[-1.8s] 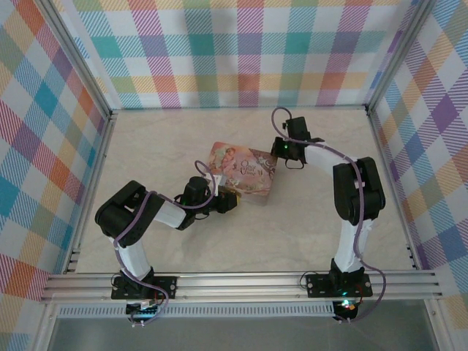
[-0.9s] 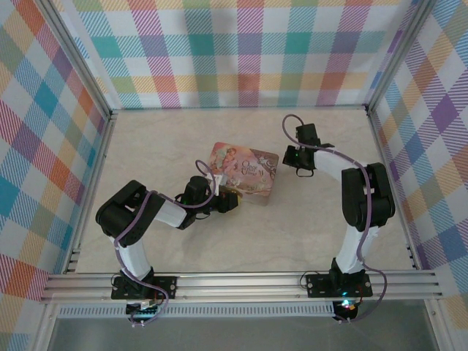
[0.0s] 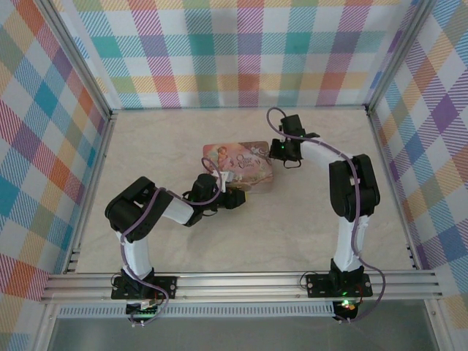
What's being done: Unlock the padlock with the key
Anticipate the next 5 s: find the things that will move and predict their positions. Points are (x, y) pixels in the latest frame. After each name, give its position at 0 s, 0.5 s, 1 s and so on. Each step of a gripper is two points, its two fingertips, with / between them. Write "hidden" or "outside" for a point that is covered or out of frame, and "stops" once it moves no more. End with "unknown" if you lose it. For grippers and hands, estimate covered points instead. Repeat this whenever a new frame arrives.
pink illustrated tin box: (238, 168) (240, 165) (240, 165) (241, 165) (243, 162) stops
small silver keys: hidden hidden (286, 164) (282, 180) (281, 184) (281, 182) (274, 190) (263, 194) (261, 191) (257, 190) (255, 191)
robot's left gripper: (245, 196)/(248, 196) (247, 192)/(250, 192) (247, 192)/(249, 191) (249, 189)/(251, 188) (251, 186)/(253, 184) (253, 184)/(255, 182) stops
robot's right gripper: (275, 153)/(276, 153) (290, 158)/(290, 158) (288, 162)/(288, 162) (286, 179)/(286, 179) (284, 182)/(284, 182) (284, 175)/(284, 176) (279, 186)/(279, 186) (266, 191)/(266, 192) (265, 189)/(265, 189) (258, 192)/(258, 192) (259, 190)/(259, 190)

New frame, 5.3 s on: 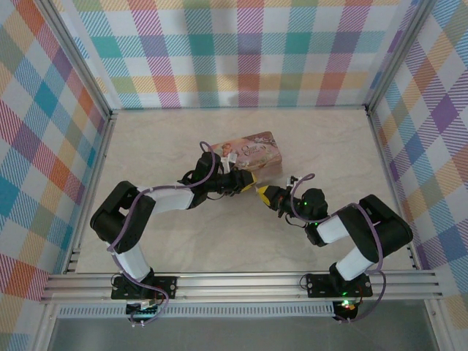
small silver keys: (256, 190) (256, 190) (256, 189) (256, 189) (256, 187) (256, 186) (255, 183) (253, 179) (253, 179) (252, 176) (251, 174)
robot's left gripper: (255, 182)/(257, 180) (255, 183)/(257, 181) (255, 182)/(257, 180) (255, 182)/(257, 180) (255, 182)/(257, 180) (255, 181)/(257, 179) (254, 177)/(256, 176) (253, 174)/(255, 172) (253, 173)/(254, 172) (253, 172)/(254, 171) (252, 168)/(253, 167)
robot's right gripper: (260, 189)/(260, 190) (260, 189)/(260, 189) (259, 188)/(259, 188) (259, 188)/(259, 188) (259, 187)/(259, 187) (260, 185)/(259, 186) (257, 182)/(257, 183) (255, 179)/(255, 179) (254, 179)/(254, 179) (254, 177)/(254, 177) (253, 173)/(253, 173)

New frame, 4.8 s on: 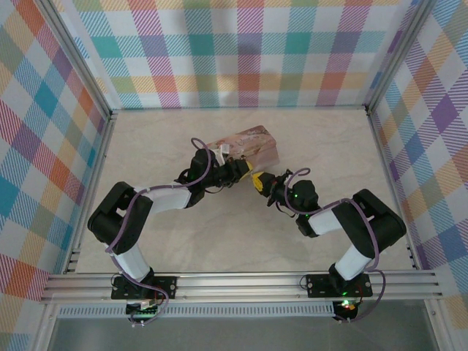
pink illustrated tin box: (241, 154) (238, 153) (237, 156) (237, 153) (234, 151) (231, 149) (230, 149) (229, 148) (226, 146) (224, 146) (230, 149)
small silver keys: (252, 175) (249, 173) (249, 186) (249, 184) (248, 181) (246, 179) (246, 178) (244, 175) (242, 172) (241, 173) (244, 178)
robot's left gripper: (252, 170)/(253, 169) (250, 167)/(252, 166) (249, 183)/(250, 181) (250, 181)/(251, 180) (249, 177)/(250, 176) (247, 175)/(248, 174) (246, 177)/(247, 176) (246, 170)/(246, 169) (244, 169)/(245, 168) (243, 169)/(244, 168) (244, 174)/(245, 173)
robot's right gripper: (253, 175)/(253, 175) (251, 173)/(251, 173) (251, 187)/(251, 188) (251, 186)/(251, 186) (249, 181)/(249, 182) (247, 179)/(247, 180) (246, 181)/(246, 181) (245, 173)/(245, 174) (243, 173)/(243, 173) (243, 172)/(243, 172) (244, 179)/(244, 180)

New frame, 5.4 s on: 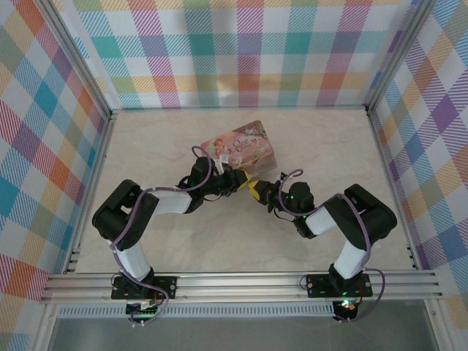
pink illustrated tin box: (239, 154) (249, 156) (252, 161) (247, 163) stops
small silver keys: (249, 184) (246, 197) (246, 204) (246, 204) (246, 204) (246, 204) hidden hidden hidden hidden hidden
robot's left gripper: (250, 180)/(251, 179) (257, 184)/(258, 183) (258, 189)/(259, 187) (252, 190)/(255, 188) (243, 194)/(250, 191) (227, 203)/(235, 199) (220, 206)/(228, 203) (219, 208)/(227, 204) (218, 209)/(227, 205) (219, 204)/(228, 200) (228, 178)/(238, 170)
robot's right gripper: (249, 185)/(249, 185) (252, 188)/(252, 196) (258, 190)/(259, 196) (264, 195)/(270, 201) (262, 203)/(268, 207) (246, 200)/(255, 203) (244, 204)/(252, 205) (244, 204)/(252, 205) (249, 204)/(249, 204) (256, 200)/(257, 200) (258, 180)/(258, 180)

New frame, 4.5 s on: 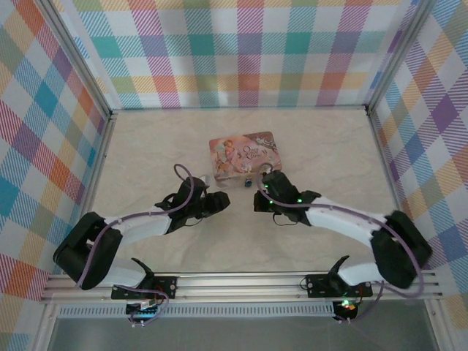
robot's left gripper: (219, 204)/(228, 200) (229, 178)/(239, 170) (252, 178)/(256, 165) (261, 174)/(261, 165) (264, 175)/(264, 171) (262, 172)/(262, 169) (260, 177)/(260, 175) (237, 177)/(245, 172) (202, 193)/(220, 183) (186, 197)/(206, 183) (184, 201)/(203, 187)
robot's right gripper: (256, 199)/(256, 199) (258, 180)/(258, 180) (260, 175)/(261, 175) (259, 171)/(259, 171) (262, 178)/(262, 178) (267, 185)/(268, 185) (264, 188)/(271, 184) (264, 185)/(274, 183) (242, 162)/(254, 162) (236, 155)/(245, 154) (237, 157)/(244, 156)

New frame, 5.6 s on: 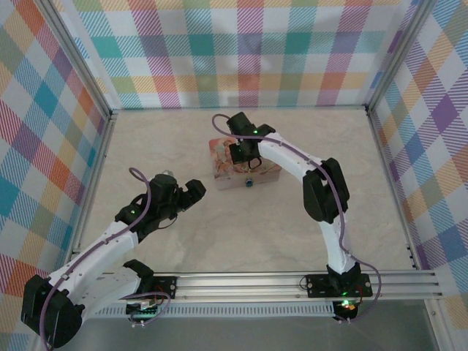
robot's left gripper: (182, 202)/(201, 188) (194, 191)/(209, 179) (228, 160)/(235, 152) (257, 160)/(259, 161) (260, 165)/(261, 165) (258, 169)/(258, 169) (259, 176)/(259, 176) (260, 178)/(260, 178) (256, 175)/(258, 178) (241, 166)/(248, 163) (251, 166)/(256, 155)
robot's right gripper: (241, 155)/(241, 155) (255, 146)/(256, 146) (259, 152)/(259, 152) (259, 158)/(259, 158) (260, 156)/(260, 156) (260, 159)/(260, 159) (261, 163)/(264, 164) (260, 173)/(261, 173) (263, 173)/(263, 173) (267, 166)/(267, 166) (262, 163)/(263, 162)

